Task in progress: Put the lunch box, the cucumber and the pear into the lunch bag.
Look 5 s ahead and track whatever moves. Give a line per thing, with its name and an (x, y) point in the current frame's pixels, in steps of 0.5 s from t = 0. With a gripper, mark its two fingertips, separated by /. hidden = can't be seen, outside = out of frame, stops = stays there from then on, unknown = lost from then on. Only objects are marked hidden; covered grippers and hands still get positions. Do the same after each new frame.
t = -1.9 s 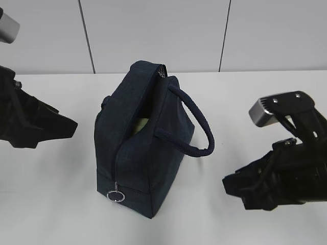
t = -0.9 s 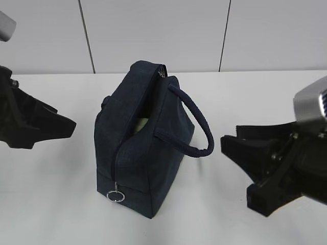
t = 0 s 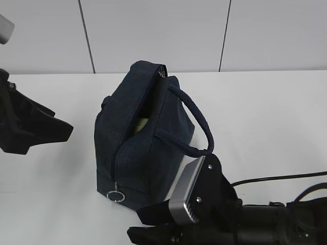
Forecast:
navy fabric lunch bag: (144, 139) (144, 139) (145, 139) (146, 139) (146, 139) (145, 137) (145, 135) (143, 133) stops
robot's left gripper: (56, 122)/(69, 132) (56, 123)/(69, 132) (57, 115)/(69, 125) (68, 148)/(79, 161) (64, 139)/(75, 152) (66, 143)/(76, 156) (68, 142)/(77, 156) (68, 143)/(78, 157) (66, 139)/(76, 151) stops
robot's right gripper: (131, 236)/(140, 218) (114, 234)/(129, 204) (114, 230)/(130, 199) (115, 227)/(132, 198) (116, 223)/(134, 196) (107, 218)/(127, 194) (105, 207)/(126, 186) (99, 201)/(121, 181) (91, 205)/(114, 185) (99, 205)/(122, 187) (97, 193)/(121, 174)

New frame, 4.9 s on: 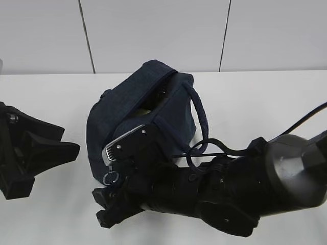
robot's right gripper: (98, 197)/(121, 178) (94, 192)/(117, 175) (86, 192)/(109, 173) (90, 180)/(115, 166) (94, 184)/(118, 170) (95, 183)/(115, 172) (84, 184)/(103, 171) (82, 183)/(99, 172) (88, 186)/(101, 177) (91, 180)/(104, 173) (98, 176)/(98, 176)

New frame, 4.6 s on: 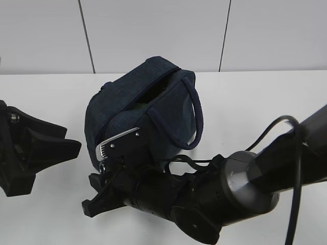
robot's left gripper: (70, 139)/(79, 149) (70, 139)/(79, 149) (69, 136)/(78, 146) (66, 133)/(76, 143) (66, 134)/(76, 143) (71, 142)/(81, 151) (62, 119)/(69, 123) (71, 116)/(77, 122) (92, 122)/(97, 130) (106, 134)/(106, 134) (107, 137)/(107, 138)
robot's right gripper: (92, 179)/(103, 173) (100, 176)/(100, 176) (107, 173)/(107, 173) (103, 154)/(103, 154) (95, 129)/(95, 129) (109, 97)/(109, 97) (118, 93)/(118, 93) (117, 94)/(117, 94) (117, 94)/(117, 94) (118, 93)/(118, 93) (135, 73)/(135, 73)

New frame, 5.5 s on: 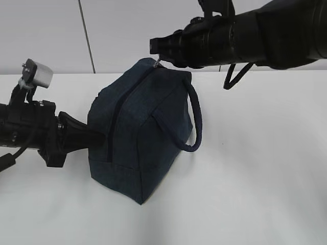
robot's left gripper: (106, 140)/(106, 141) (106, 141)/(106, 141) (106, 142)/(106, 142) (103, 139)/(109, 148) (75, 133)/(83, 143) (21, 123)/(34, 127) outside outside stops
robot's right gripper: (164, 54)/(164, 54) (179, 61)/(179, 61) (177, 104)/(177, 104) (182, 73)/(192, 87) (197, 59)/(205, 69) (260, 103)/(273, 103) outside outside outside stops

